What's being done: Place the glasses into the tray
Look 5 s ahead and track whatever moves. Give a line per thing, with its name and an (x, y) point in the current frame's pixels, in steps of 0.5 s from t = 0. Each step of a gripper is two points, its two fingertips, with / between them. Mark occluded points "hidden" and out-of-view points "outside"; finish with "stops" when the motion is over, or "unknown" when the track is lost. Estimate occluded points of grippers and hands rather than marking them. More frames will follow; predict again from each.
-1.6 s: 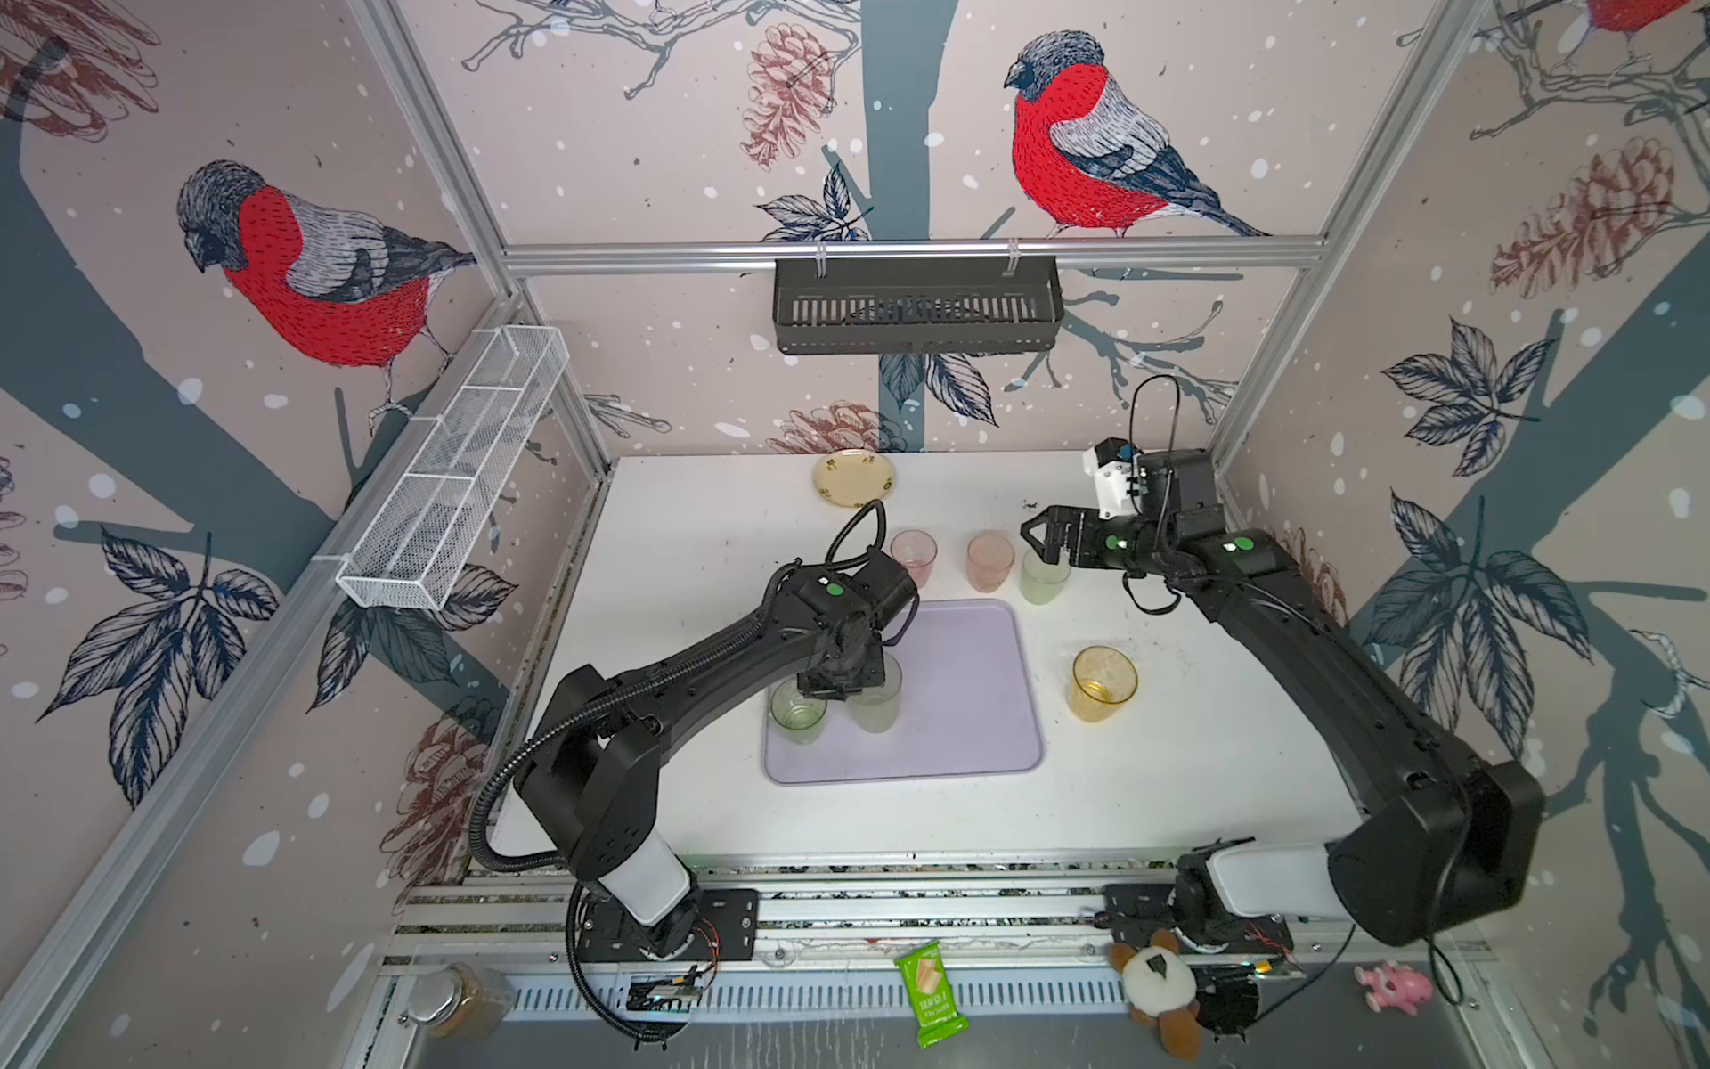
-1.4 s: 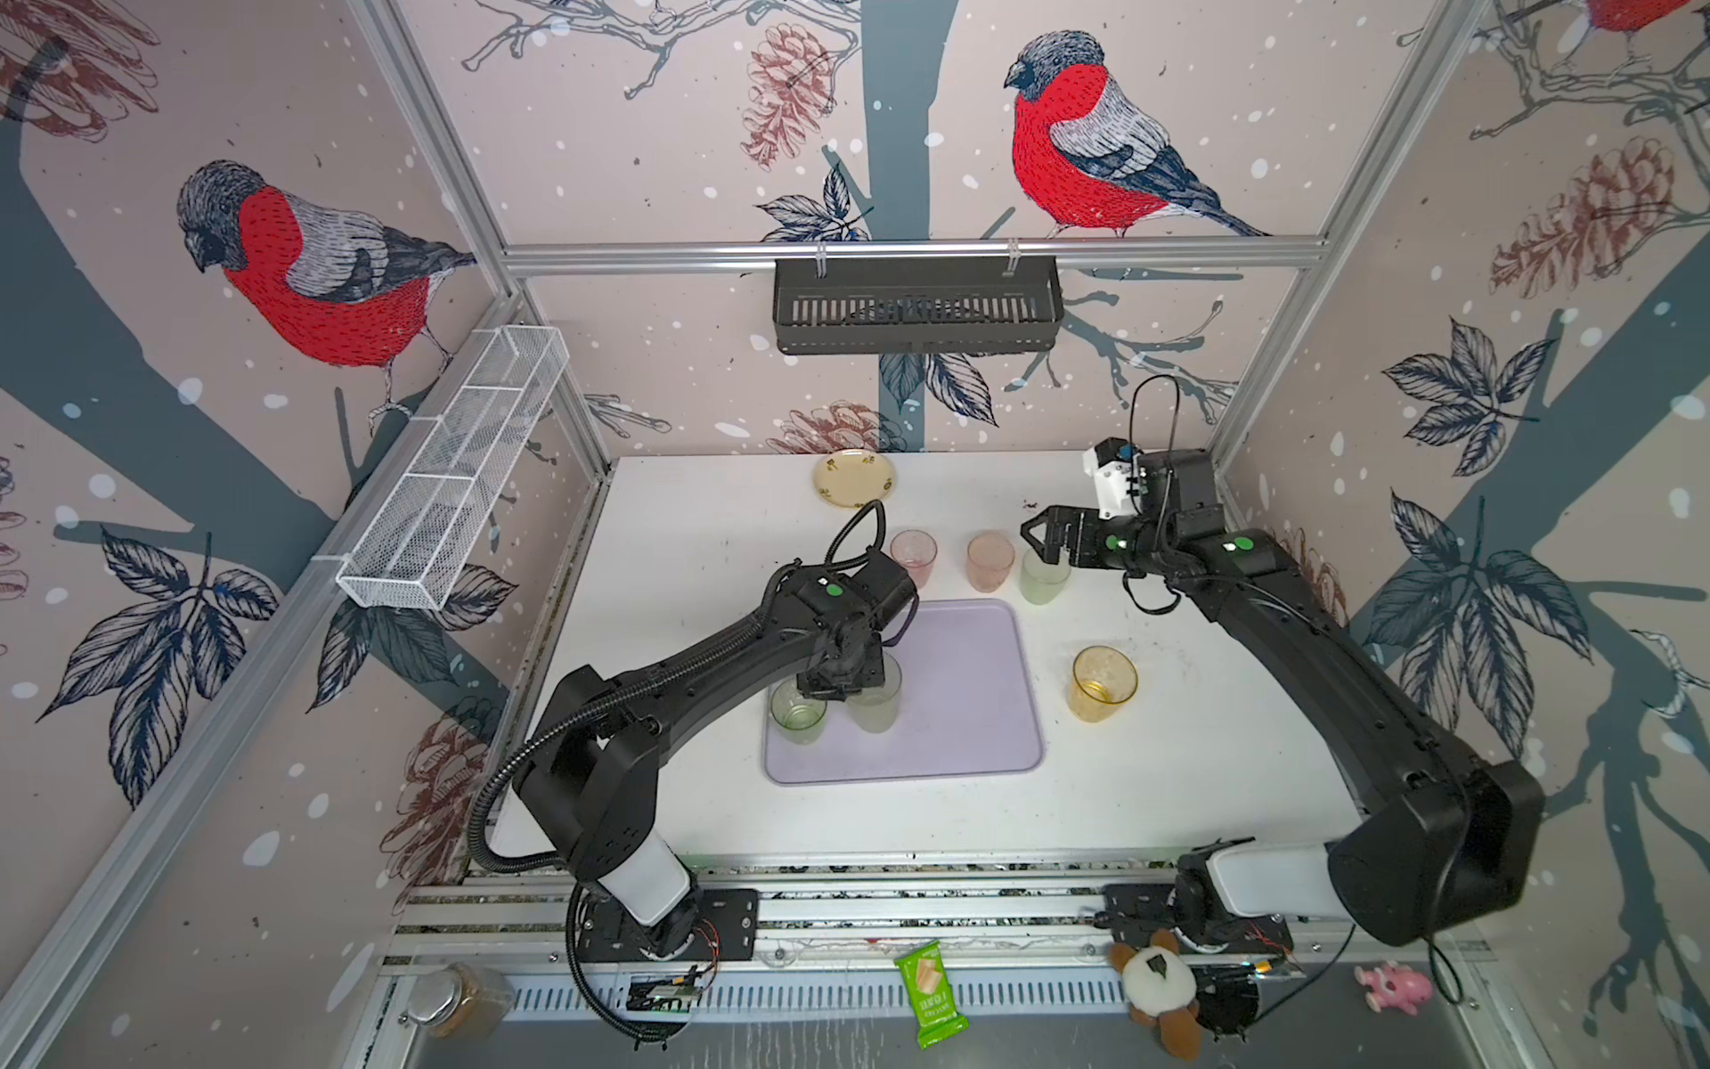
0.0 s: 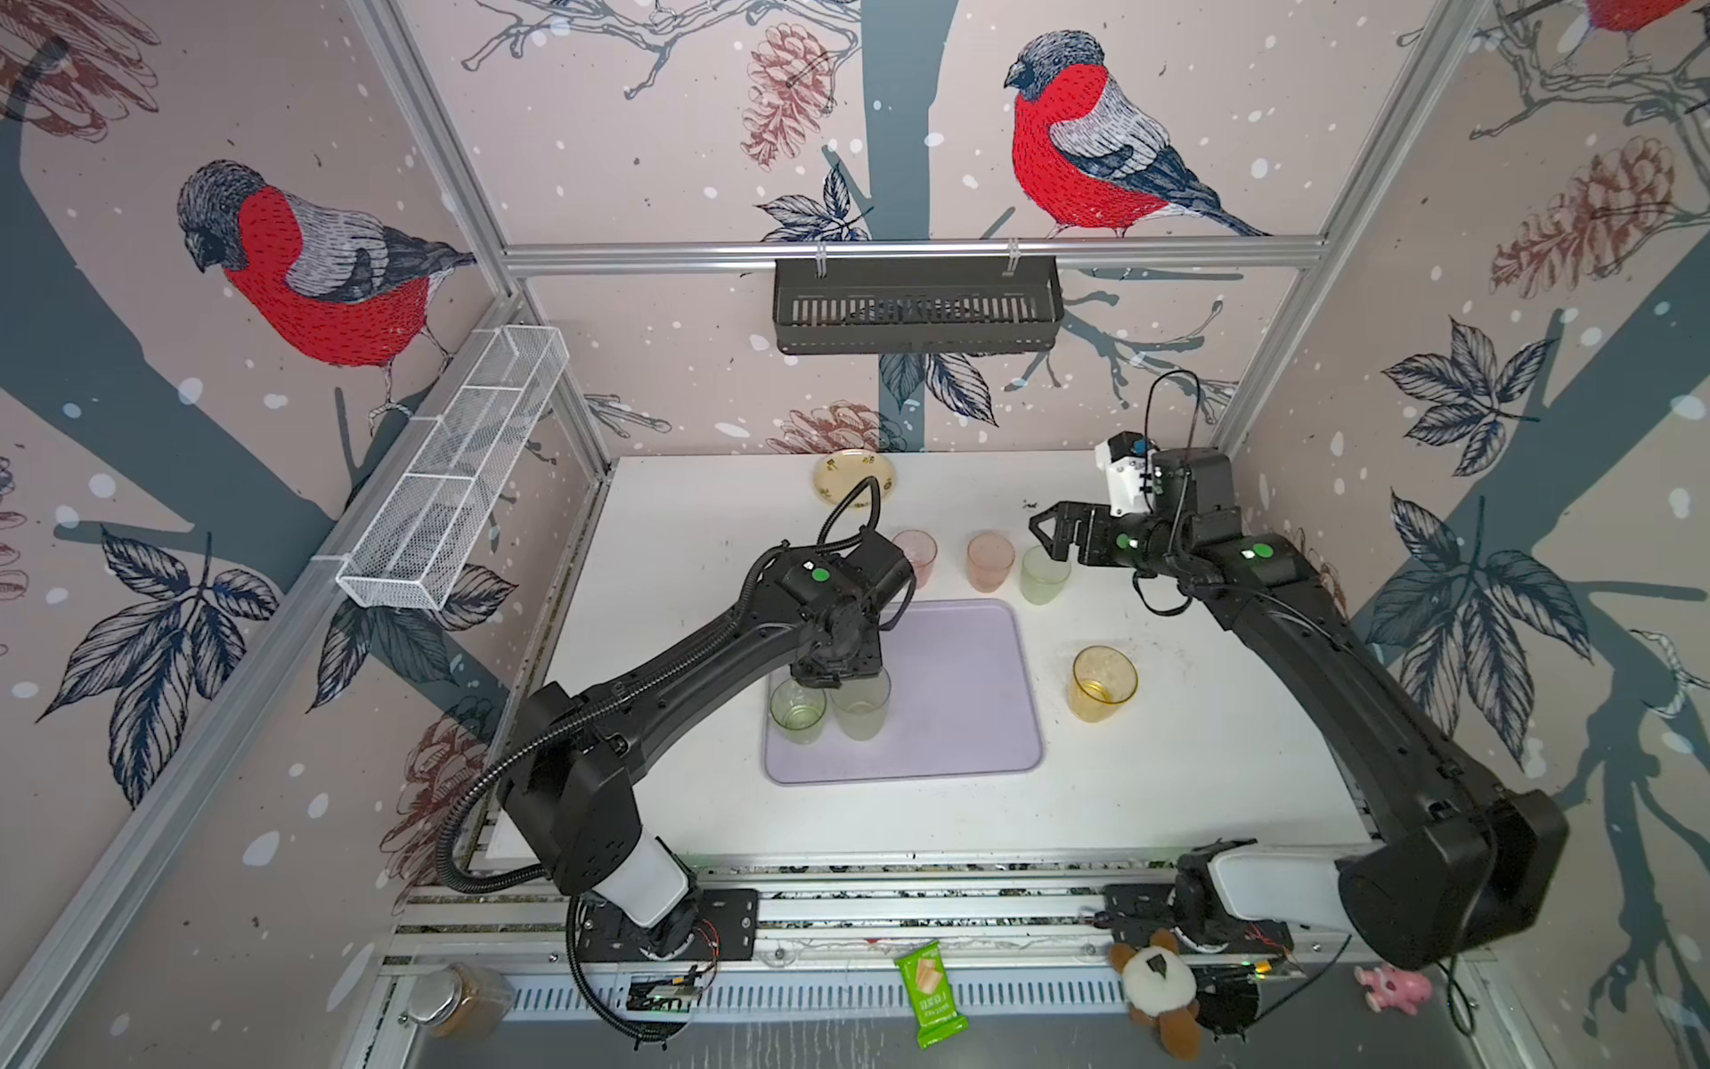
yellow glass: (1101, 684) (1101, 684) (1101, 684) (1101, 684) (1101, 684) (1101, 684) (1101, 684) (1101, 684) (1100, 683) (1088, 660) (1039, 620)
robot's left gripper: (821, 668)/(859, 664) (837, 627)/(904, 621) (821, 620)/(890, 618) (842, 593)/(907, 603) (854, 598)/(918, 604) (854, 592)/(918, 598) (856, 589)/(921, 594) (858, 586)/(922, 591) (859, 582)/(924, 587) (857, 581)/(921, 586) (812, 573)/(877, 571)
robot's right gripper: (1032, 523)/(1088, 527) (1045, 537)/(1107, 545) (1074, 599)/(1141, 621) (1116, 646)/(1183, 681) (1111, 685)/(1168, 711) (1098, 683)/(1144, 697) (1111, 680)/(1142, 689) (1120, 684)/(1141, 690) (1126, 687)/(1137, 690) (1128, 660)/(1132, 661) (1074, 617)/(1078, 618)

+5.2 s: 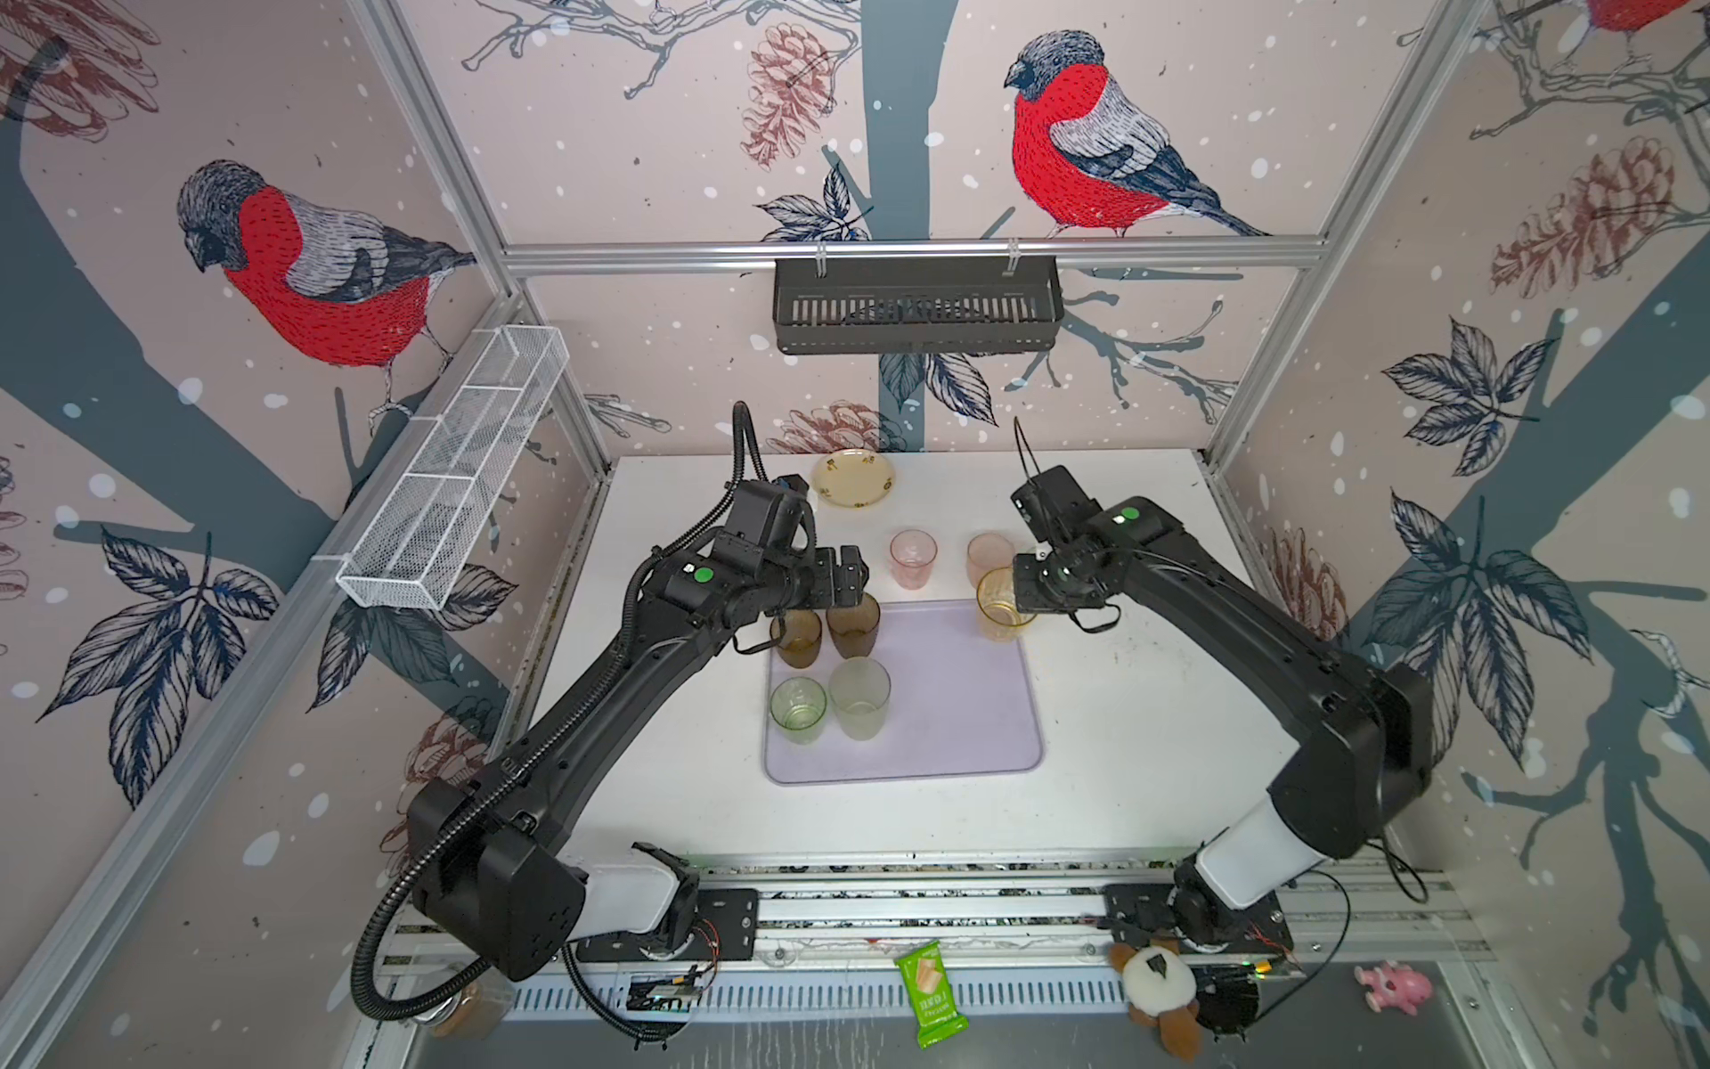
yellow glass: (1005, 601) (957, 594) (928, 607) (920, 621) stops
robot's left gripper: (802, 577)/(866, 574) (790, 583)/(855, 575) (773, 592)/(835, 575) (771, 591)/(833, 574) (770, 594)/(832, 577) (770, 594)/(831, 577) (770, 588)/(832, 571) (787, 570)/(848, 554) (817, 545)/(869, 535) (879, 524)/(920, 519) (880, 548)/(914, 545)
robot's right gripper: (1035, 598)/(1038, 598) (978, 581)/(982, 580) (952, 598)/(955, 597) (943, 609)/(946, 608) (939, 609)/(942, 608) (932, 614)/(942, 612) (922, 607)/(950, 602) (927, 565)/(974, 560) (970, 539)/(1036, 539) (991, 536)/(1056, 540) (994, 538)/(1057, 534)

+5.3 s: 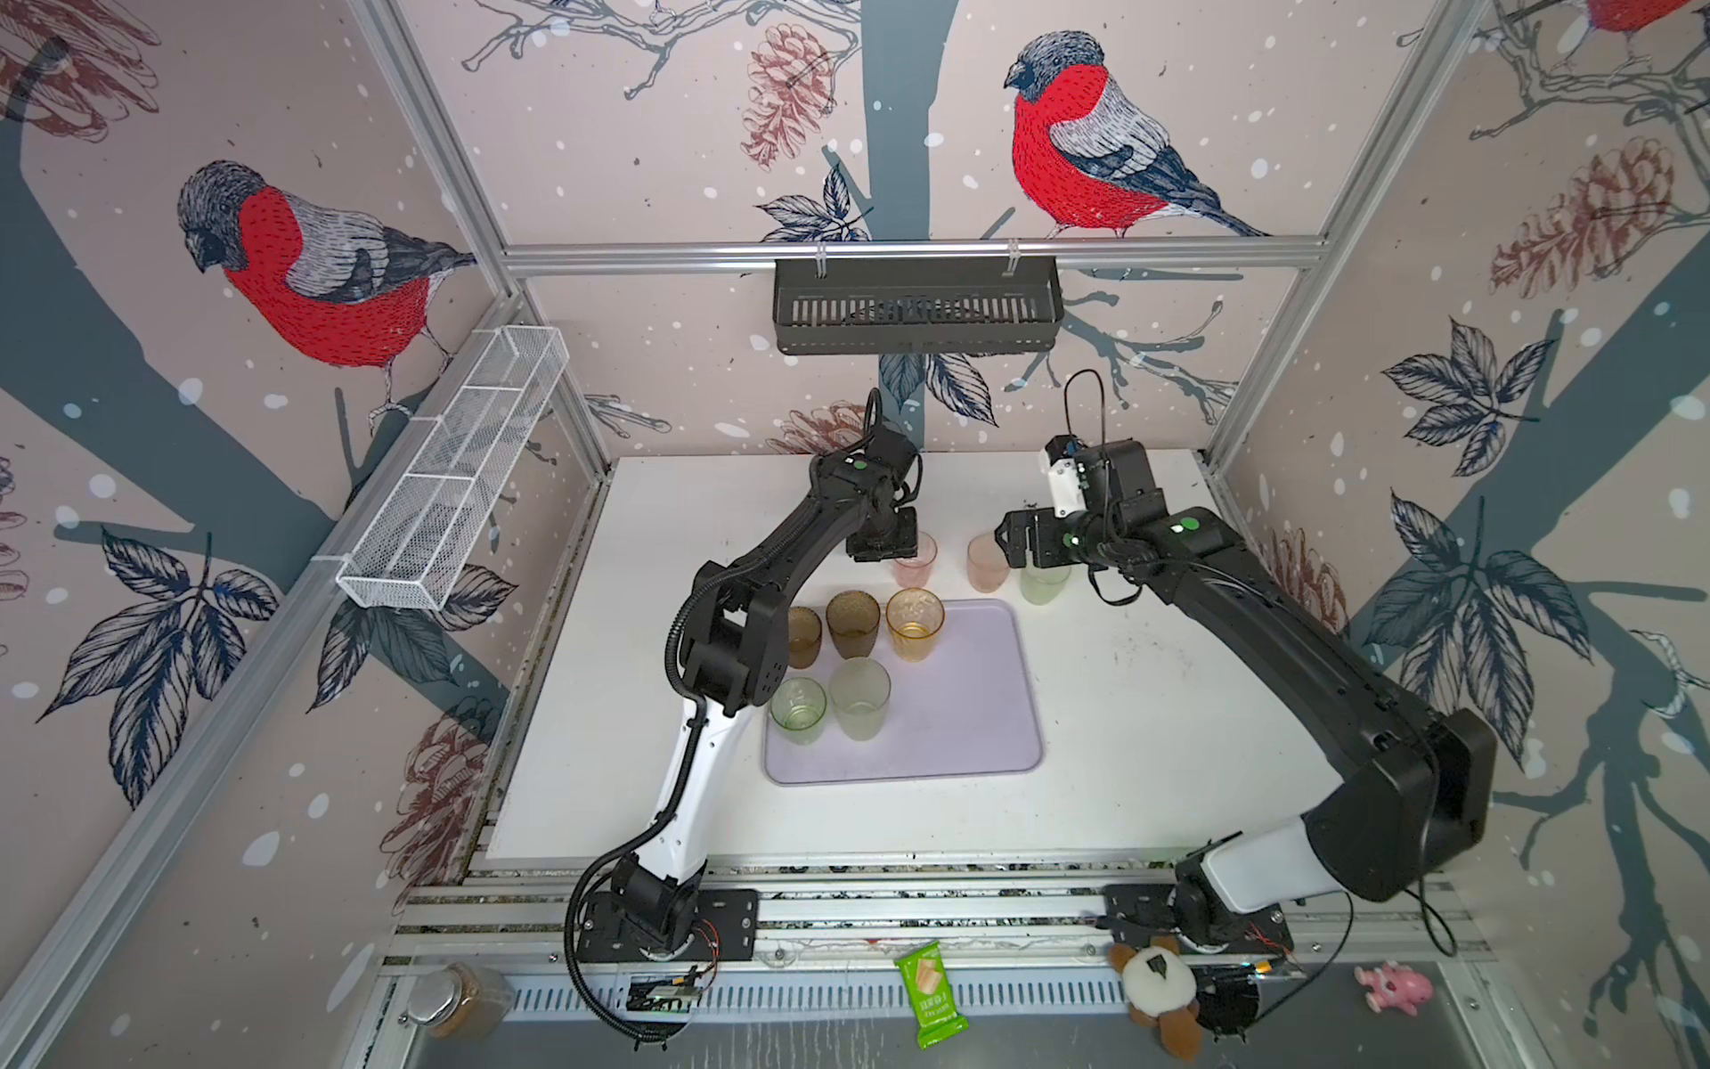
clear pink glass: (911, 556) (911, 556) (913, 554) (914, 548) (917, 536) (927, 575) (934, 634) (938, 665) (935, 683) stops
robot's left gripper: (882, 556)/(911, 553) (887, 561)/(906, 559) (892, 559)/(902, 558) (889, 546)/(892, 545) (886, 521)/(889, 520) (900, 568)/(903, 568) (902, 633)/(905, 634) (910, 655)/(913, 656) (908, 670)/(912, 670) (909, 681)/(913, 682) (912, 689)/(915, 689)
robot's right gripper: (998, 535)/(1061, 528) (1003, 535)/(1066, 528) (1009, 528)/(1072, 522) (1009, 527)/(1071, 522) (1013, 523)/(1075, 520) (1016, 527)/(1077, 526) (1027, 526)/(1089, 528) (1045, 527)/(1106, 539) (1056, 536)/(1114, 556) (1064, 533)/(1122, 554) (1070, 531)/(1130, 551)

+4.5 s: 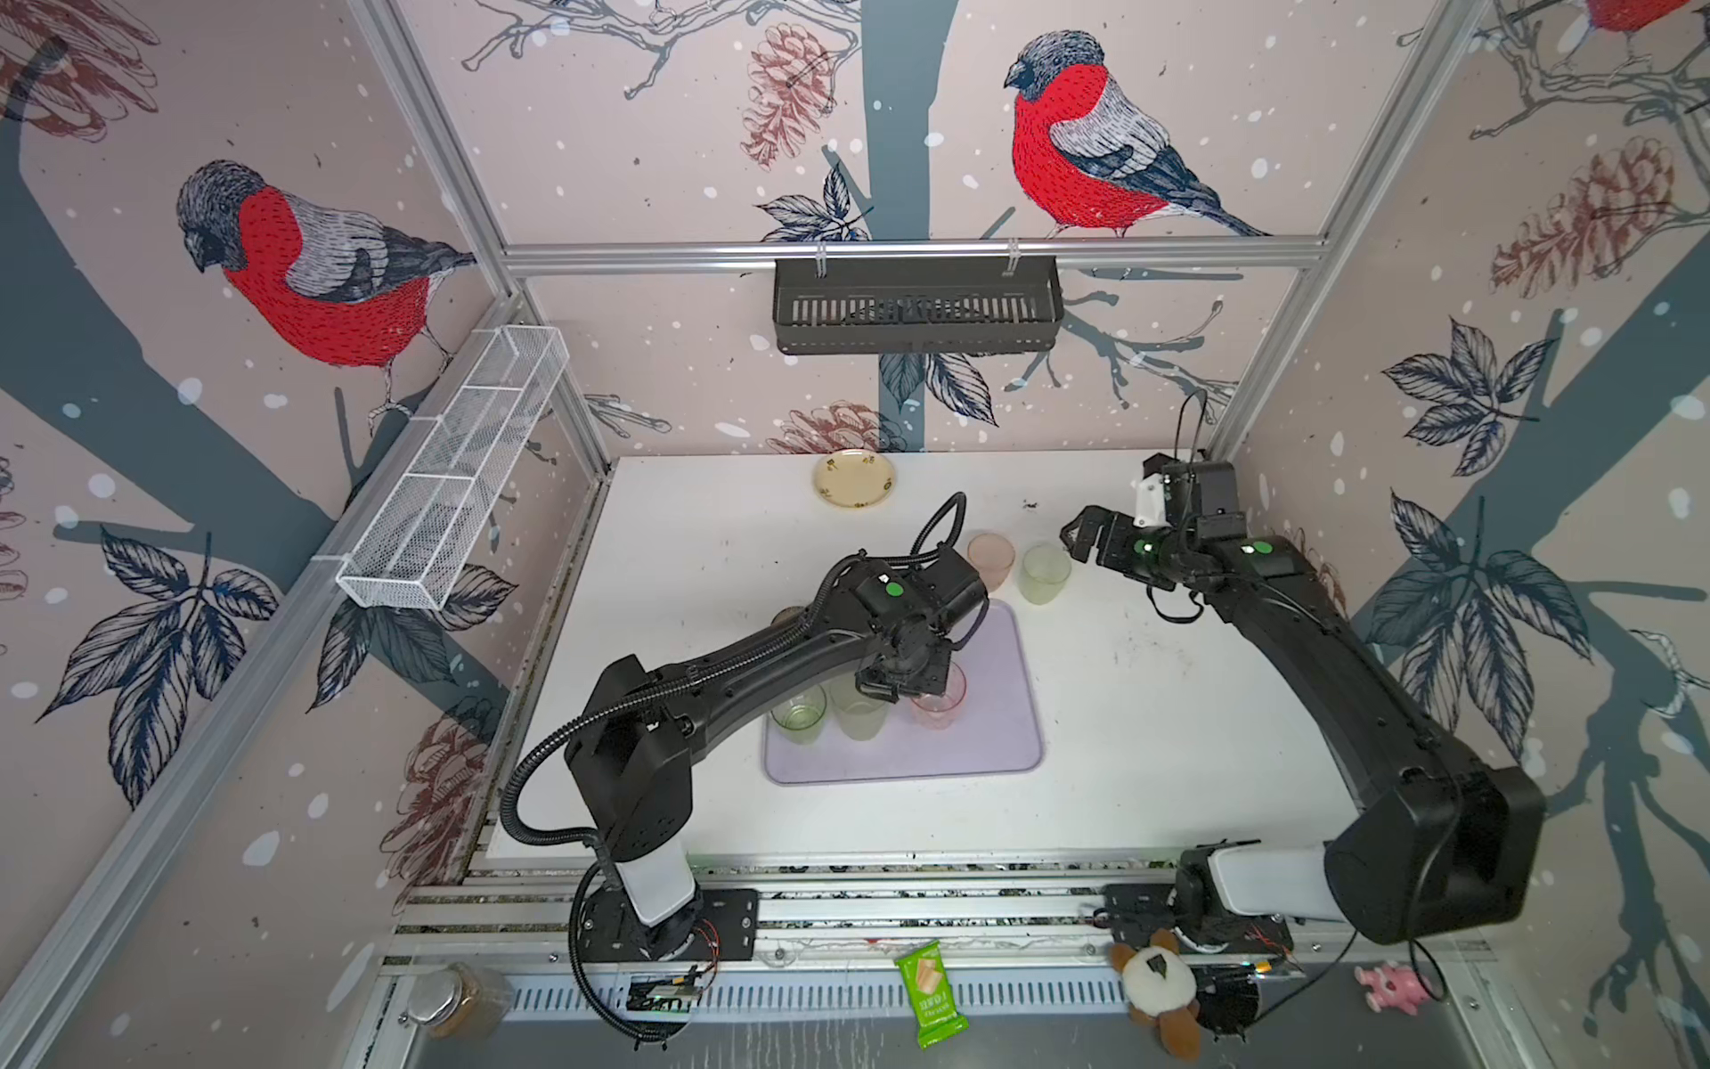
robot's left gripper: (909, 681)/(913, 682) (912, 689)/(915, 689) (911, 687)/(914, 688) (908, 688)/(911, 689) (906, 691)/(909, 692) (907, 690)/(910, 691) (905, 688)/(913, 690) (896, 679)/(921, 686) (885, 659)/(941, 674) (890, 609)/(961, 624) (880, 569)/(950, 573)
robot's right gripper: (1064, 533)/(1122, 554) (1070, 531)/(1130, 551) (1071, 530)/(1131, 550) (1072, 530)/(1132, 550) (1074, 530)/(1134, 550) (1074, 529)/(1134, 549) (1078, 526)/(1139, 547) (1083, 525)/(1144, 546) (1085, 525)/(1145, 546) (1095, 519)/(1159, 539) (1079, 537)/(1144, 550)

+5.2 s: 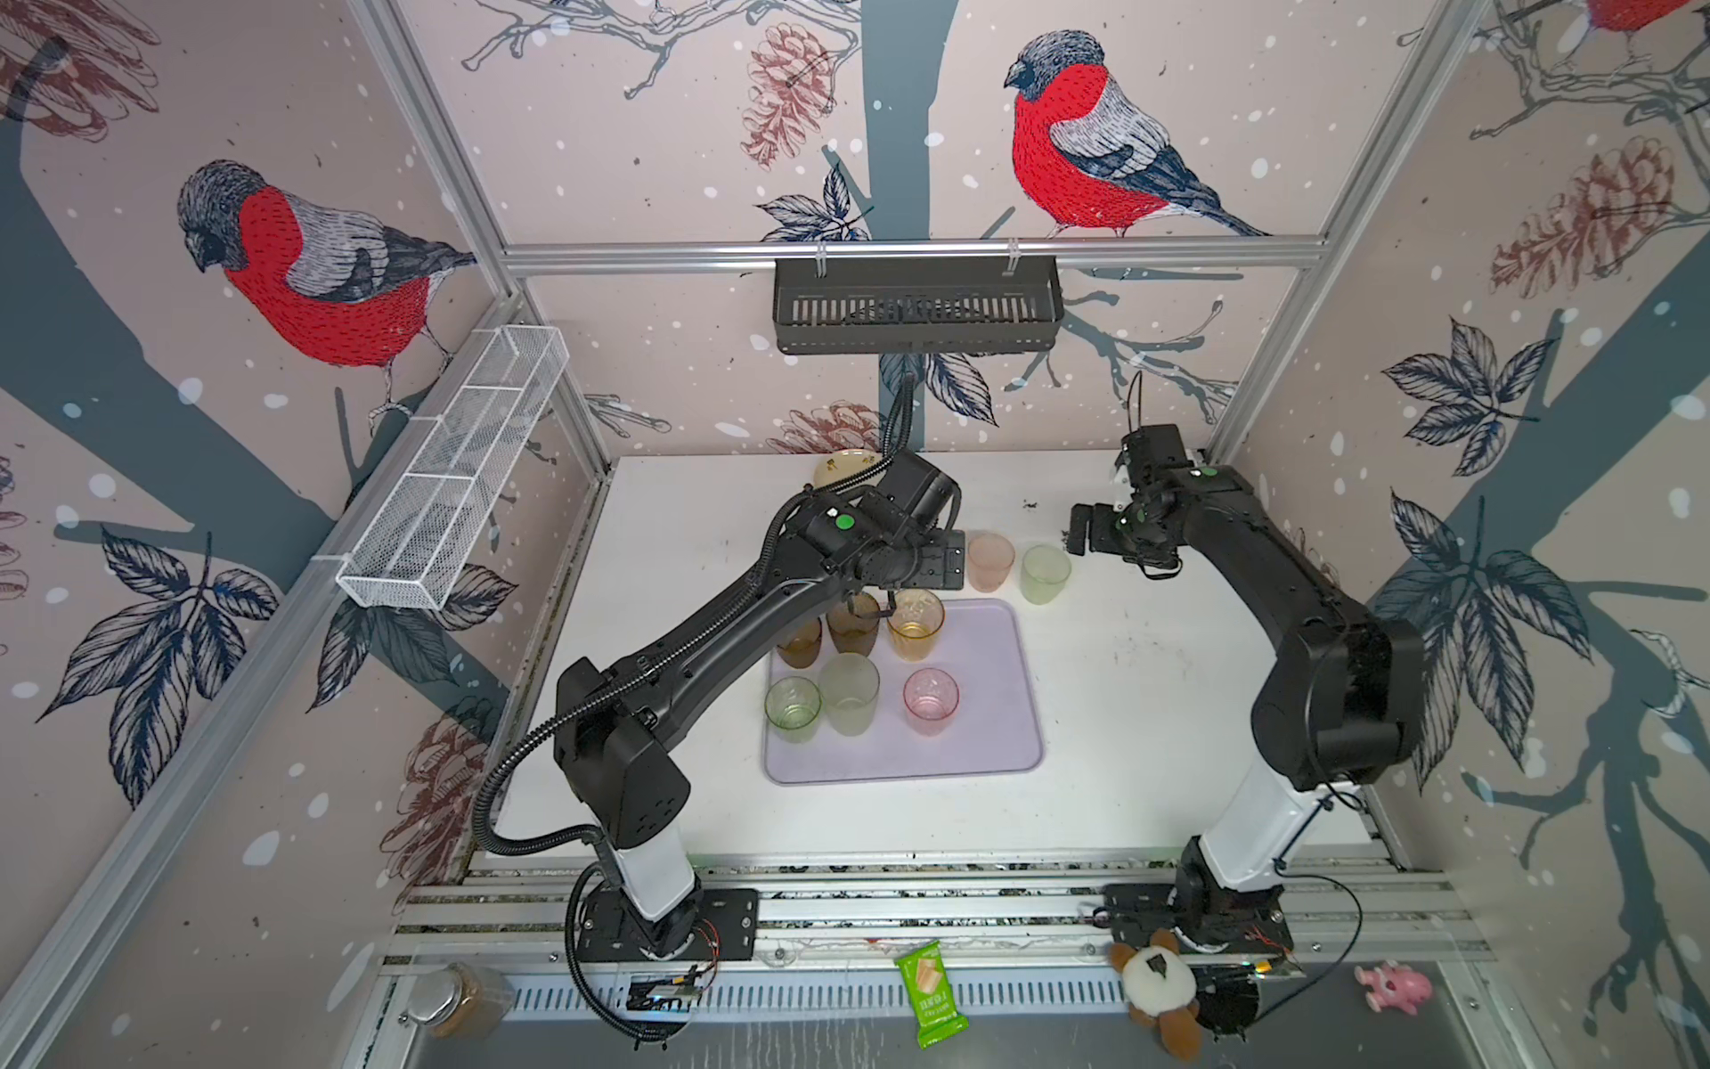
frosted pale green glass: (1045, 572) (1045, 572) (1045, 572) (1046, 572) (1050, 575) (1063, 575) (1045, 604) (1005, 617) (987, 619) stops
robot's left gripper: (883, 561)/(953, 563) (860, 553)/(929, 551) (864, 553)/(934, 554) (870, 557)/(938, 558) (871, 558)/(940, 558) (868, 563)/(936, 563) (859, 565)/(928, 567) (845, 592)/(912, 601) stops
robot's right gripper: (1068, 545)/(1131, 555) (1054, 566)/(1102, 569) (1054, 573)/(1082, 573) (1060, 572)/(1075, 572) (1069, 572)/(1075, 572) (1082, 573)/(1086, 572) (1068, 599)/(1072, 598) (1026, 608)/(1030, 608) (1002, 610)/(1005, 609) stops

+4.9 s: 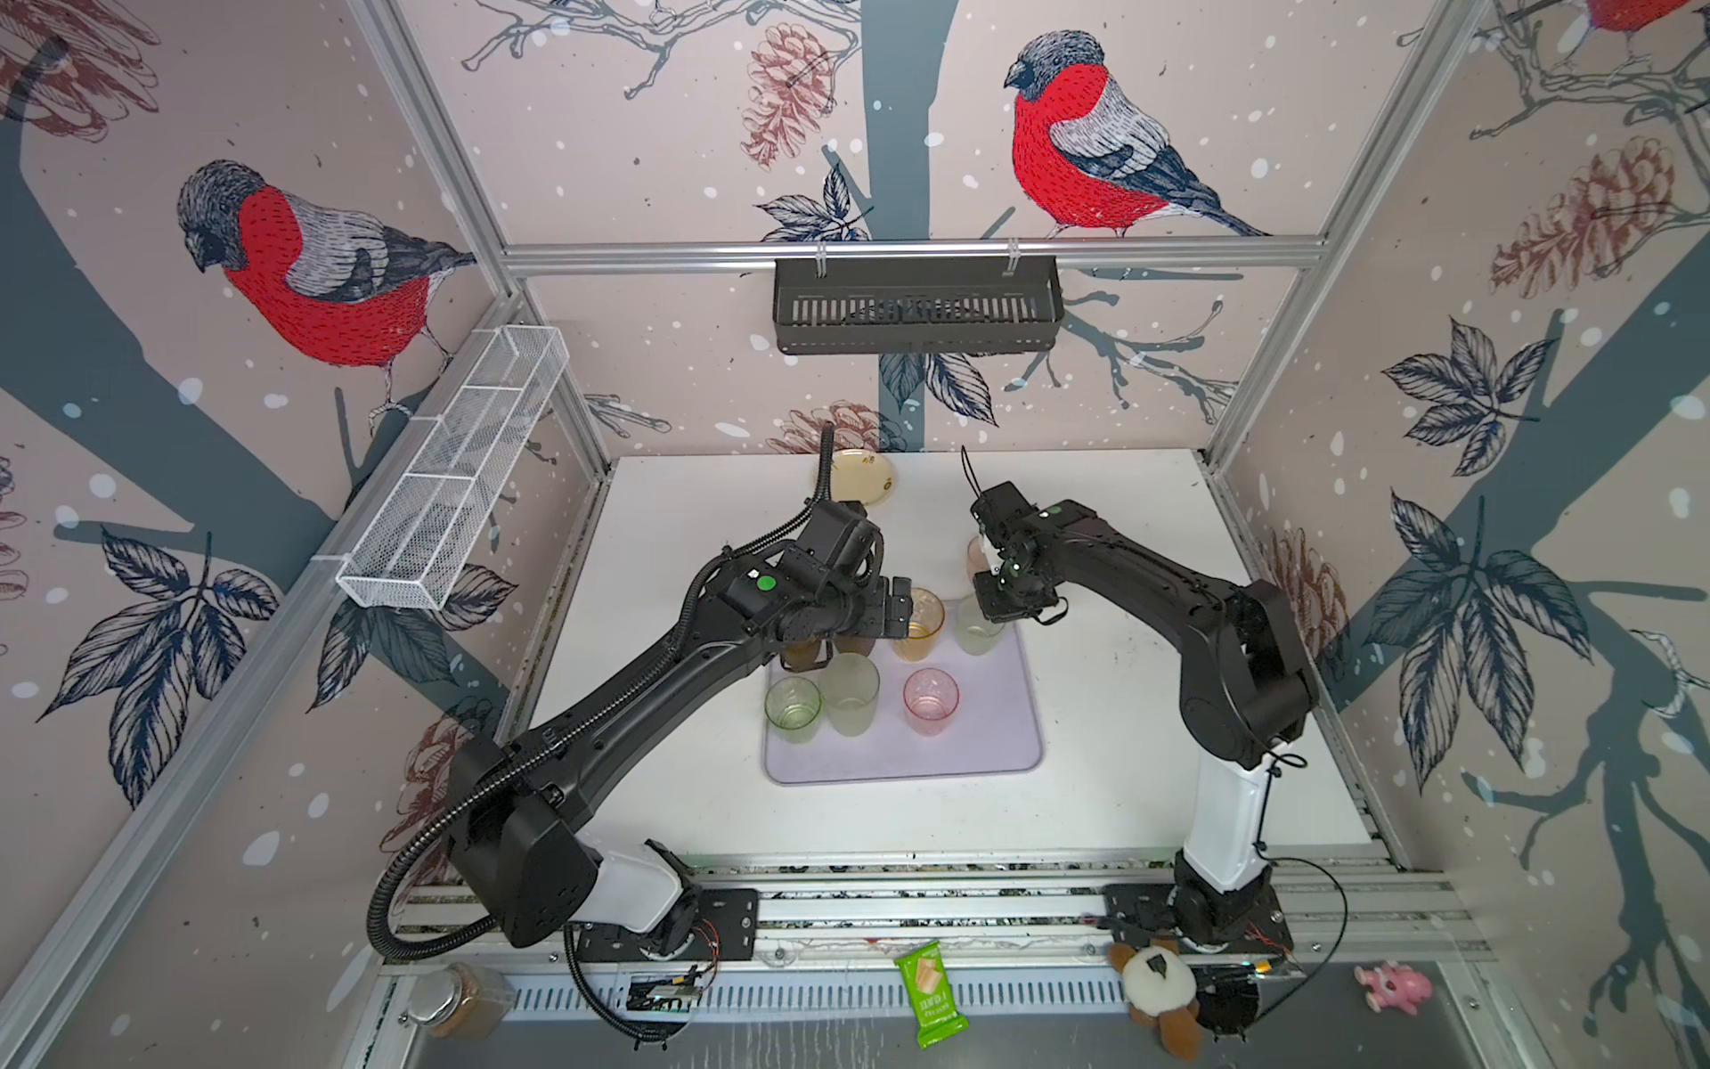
frosted peach glass: (989, 559) (989, 559) (989, 559) (989, 559) (989, 559) (989, 559) (989, 559) (989, 557) (992, 541) (1001, 530) (1012, 527)
robot's left gripper: (842, 604)/(909, 607) (841, 603)/(909, 607) (867, 589)/(932, 595) (899, 565)/(963, 574) (915, 555)/(978, 564) (913, 550)/(976, 560) (913, 549)/(976, 559) (911, 550)/(974, 559) (908, 551)/(972, 561) (901, 560)/(965, 570) (891, 566)/(954, 578)
robot's right gripper: (993, 616)/(1006, 613) (985, 593)/(1027, 586) (1016, 537)/(1068, 537) (1003, 530)/(1048, 530) (993, 548)/(1025, 547) (996, 556)/(1016, 556) (999, 555)/(1011, 555) (1002, 555)/(1008, 554) (1007, 542)/(1011, 542) (1023, 514)/(1027, 513) (1036, 513)/(1041, 513)

